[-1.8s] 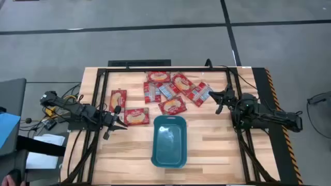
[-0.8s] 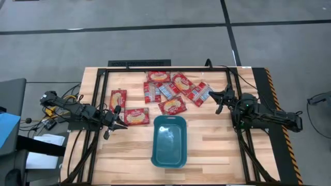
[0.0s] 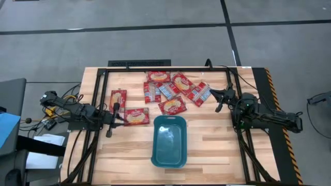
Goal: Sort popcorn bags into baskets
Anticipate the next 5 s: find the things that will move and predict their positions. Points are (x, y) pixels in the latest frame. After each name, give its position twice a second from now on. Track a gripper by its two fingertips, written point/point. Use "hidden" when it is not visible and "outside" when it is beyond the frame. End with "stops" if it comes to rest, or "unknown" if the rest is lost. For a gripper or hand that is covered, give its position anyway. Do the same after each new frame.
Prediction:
red popcorn bag: (118, 101) (118, 101) (118, 101) (118, 101) (118, 101) (118, 101) (121, 100) (127, 97) (132, 95) (133, 96) (135, 96)
robot's left gripper: (129, 123)/(128, 125) (128, 106)/(128, 108) (124, 97)/(125, 97) (125, 93)/(126, 95) (119, 89)/(126, 91) (111, 94)/(120, 98) (111, 99)/(120, 101) (119, 100)/(124, 100) (125, 100)/(125, 100) (132, 92)/(132, 92) (130, 88)/(130, 88)
robot's right gripper: (210, 90)/(210, 89) (211, 87)/(212, 87) (213, 85)/(214, 84) (213, 84)/(215, 83) (213, 85)/(216, 82) (212, 85)/(215, 83) (212, 85)/(215, 83) (212, 85)/(215, 83) (212, 85)/(215, 83) (212, 85)/(214, 84) (209, 88)/(210, 87)

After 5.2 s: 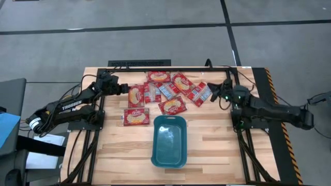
red popcorn bag: (136, 96) (136, 96) (136, 96) (136, 96) (136, 96) (136, 96) (136, 96) (136, 95) (142, 98) (148, 101) (154, 107)
robot's left gripper: (130, 87)/(131, 87) (128, 90)/(132, 90) (126, 96)/(131, 96) (129, 96)/(133, 96) (129, 97)/(133, 96) (129, 96)/(133, 96) (131, 97)/(135, 97) (133, 95)/(134, 95) (138, 91)/(138, 91) (143, 98)/(143, 98) (151, 107)/(151, 107)
robot's right gripper: (207, 83)/(208, 82) (182, 81)/(182, 81) (154, 92)/(155, 91) (145, 97)/(145, 97) (144, 99)/(144, 99) (142, 99)/(142, 99) (142, 99)/(142, 99) (142, 100)/(142, 100) (152, 86)/(153, 86) (185, 71)/(186, 70) (199, 57)/(199, 56)

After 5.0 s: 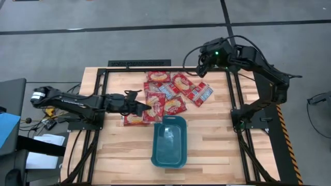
red popcorn bag: (154, 107) (155, 113) (159, 123) (165, 137) (168, 146) stops
red popcorn bag: (137, 117) (137, 117) (137, 117) (137, 117) (137, 117) (137, 117) (137, 117) (137, 117) (138, 116) (142, 114) (140, 109)
robot's left gripper: (151, 107)/(151, 107) (152, 107)/(152, 107) (156, 123)/(156, 123) (167, 141)/(167, 141) (166, 141)/(169, 143) (160, 130)/(164, 134) (133, 118)/(138, 122) (132, 104)/(137, 111) (134, 108)/(136, 116) (136, 113)/(137, 117) (135, 108)/(135, 108)
robot's right gripper: (199, 57)/(199, 56) (198, 65)/(199, 64) (199, 78)/(200, 78) (199, 83)/(199, 83) (198, 84)/(199, 83) (198, 84)/(198, 83) (190, 97)/(190, 96) (178, 106)/(178, 105) (171, 109)/(171, 108) (168, 115)/(168, 114) (173, 111)/(173, 110)

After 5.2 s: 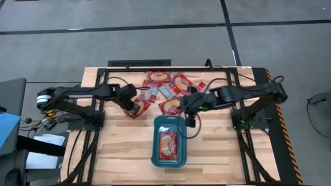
red popcorn bag: (137, 107) (146, 118) (158, 133) (168, 144) (169, 146) stops
robot's left gripper: (134, 107)/(134, 107) (144, 121)/(144, 121) (160, 140)/(160, 140) (165, 143)/(165, 143) (165, 140)/(165, 141) (163, 139)/(167, 141) (155, 111)/(159, 114) (133, 87)/(140, 90) (137, 89)/(144, 91) (146, 95)/(152, 96) (151, 94)/(151, 94)
robot's right gripper: (178, 109)/(178, 108) (188, 102)/(189, 101) (191, 106)/(191, 105) (192, 110)/(192, 109) (193, 111)/(193, 111) (193, 112)/(193, 110) (195, 105)/(195, 104) (189, 97)/(191, 95) (189, 96)/(190, 94) (189, 98)/(190, 96) (189, 100)/(190, 98)

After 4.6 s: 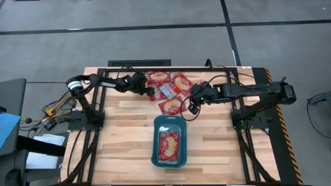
red and blue popcorn bag: (155, 90) (154, 92) (152, 94) (150, 96) (150, 96) (150, 96) (150, 96) (150, 96) (149, 96) (149, 94) (154, 109)
robot's left gripper: (147, 95)/(153, 97) (151, 94)/(151, 94) (145, 94)/(145, 94) (133, 92)/(134, 92) (135, 98)/(140, 97) (136, 99)/(142, 98) (143, 102)/(148, 101) (144, 101)/(149, 100) (147, 99)/(147, 99) (148, 91)/(148, 91) (148, 112)/(148, 112)
robot's right gripper: (189, 98)/(190, 97) (188, 100)/(190, 98) (187, 102)/(188, 100) (180, 100)/(181, 99) (163, 94)/(164, 94) (160, 97)/(160, 97) (159, 100)/(159, 100) (158, 102)/(158, 102) (158, 103)/(158, 103) (173, 84)/(173, 84) (198, 73)/(199, 72)

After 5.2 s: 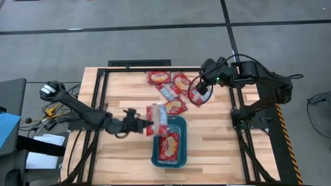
red and blue popcorn bag: (157, 120) (162, 129) (167, 138) (169, 140) stops
robot's left gripper: (154, 122)/(154, 122) (165, 140)/(165, 140) (164, 141)/(166, 141) (161, 142)/(166, 146) (143, 101)/(150, 105) (137, 71)/(143, 72) (142, 79)/(148, 77) (148, 76)/(153, 74) (151, 78)/(155, 76) (153, 78)/(153, 78) (153, 72)/(153, 72)
robot's right gripper: (199, 74)/(200, 73) (198, 81)/(199, 80) (198, 82)/(198, 82) (198, 82)/(199, 82) (182, 81)/(183, 80) (182, 70)/(183, 69) (177, 75)/(178, 75) (173, 82)/(173, 81) (167, 84)/(167, 84) (169, 85)/(169, 84) (182, 73)/(182, 72)

